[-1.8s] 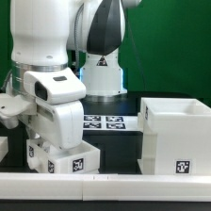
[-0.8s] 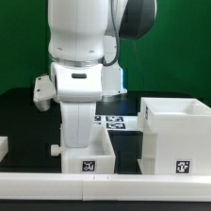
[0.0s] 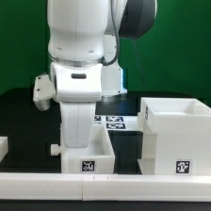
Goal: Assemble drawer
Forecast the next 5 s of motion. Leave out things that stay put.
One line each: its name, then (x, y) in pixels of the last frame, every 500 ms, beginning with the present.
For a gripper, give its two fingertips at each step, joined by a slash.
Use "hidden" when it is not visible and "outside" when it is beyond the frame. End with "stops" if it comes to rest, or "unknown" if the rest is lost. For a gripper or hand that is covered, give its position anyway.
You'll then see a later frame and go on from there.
white drawer with knob: (86, 151) (86, 149) (97, 150) (107, 151) (115, 153) (113, 154) (107, 153) (111, 154) (121, 156) (124, 156) (129, 157)
gripper: (72, 139)/(72, 137) (72, 132)/(72, 131) (67, 138)/(67, 137) (61, 142)/(61, 141) (105, 145)/(105, 144) (105, 147)/(106, 146) (97, 142)/(97, 141) (103, 144)/(104, 142) (109, 148)/(109, 147) (114, 148)/(114, 147) (115, 151)/(115, 150)

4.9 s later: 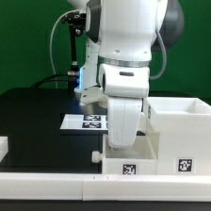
white drawer with knob: (128, 157) (133, 157) (137, 157) (140, 157) (140, 157) (139, 158) (139, 158) (144, 158) (169, 158) stops
gripper: (115, 150)/(115, 149) (116, 151)/(116, 150) (121, 151)/(121, 150) (124, 151)/(124, 150) (124, 151)/(123, 149) (116, 143)/(112, 129) (79, 156)/(79, 139) (101, 162)/(101, 145) (130, 161)/(131, 146) (117, 158)/(120, 143) (112, 157)/(117, 142)

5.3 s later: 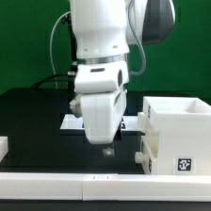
gripper: (111, 157)/(116, 142) (105, 110)/(120, 104) (105, 109)/(121, 103) (140, 105)/(163, 102) (142, 103)/(167, 100) (165, 100)/(195, 97) (158, 107)/(188, 107) (159, 115)/(189, 115) (157, 115)/(183, 117) (173, 114)/(201, 115) (174, 123)/(202, 125)

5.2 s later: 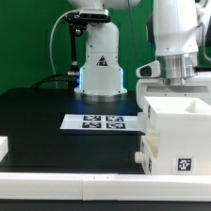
white drawer with knob: (162, 123) (162, 123) (151, 122) (116, 109) (105, 109) (106, 115) (105, 115) (106, 116) (105, 116) (80, 115) (88, 120)
gripper: (171, 127)/(198, 129) (178, 129)/(189, 130) (181, 129)/(183, 129) (137, 106)/(139, 106) (128, 105)/(130, 105) (126, 109)/(128, 109) (123, 109)/(125, 108) (123, 110)/(124, 110) (122, 111)/(123, 110) (90, 107)/(92, 107) (86, 115)/(87, 115)

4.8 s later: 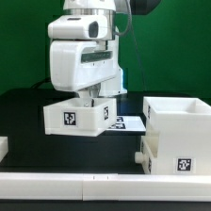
white drawer with knob: (81, 117) (99, 123) (116, 128) (120, 128) (121, 125) (119, 126) (118, 130) (117, 132) (118, 131) (121, 132) (125, 132)
gripper: (89, 109)/(90, 108) (88, 117)/(88, 117) (113, 121)/(113, 120) (112, 121)/(112, 121) (122, 121)/(123, 121) (112, 124)/(112, 124) (111, 122)/(111, 122) (111, 122)/(111, 122) (113, 121)/(113, 120) (115, 122)/(115, 121) (119, 122)/(119, 121)

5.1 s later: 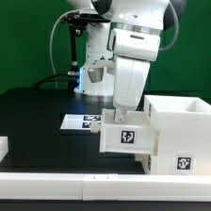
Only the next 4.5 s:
white drawer with knob: (126, 132) (133, 134) (138, 135) (138, 135) (137, 135) (137, 135) (143, 134) (165, 133) (170, 133) (170, 133)
gripper: (119, 122)/(119, 121) (125, 124)/(125, 123) (128, 124)/(128, 123) (127, 126)/(125, 122) (118, 111)/(114, 101) (87, 125)/(86, 111) (99, 132)/(99, 117) (131, 126)/(128, 114) (129, 126)/(127, 114) (112, 126)/(112, 113)

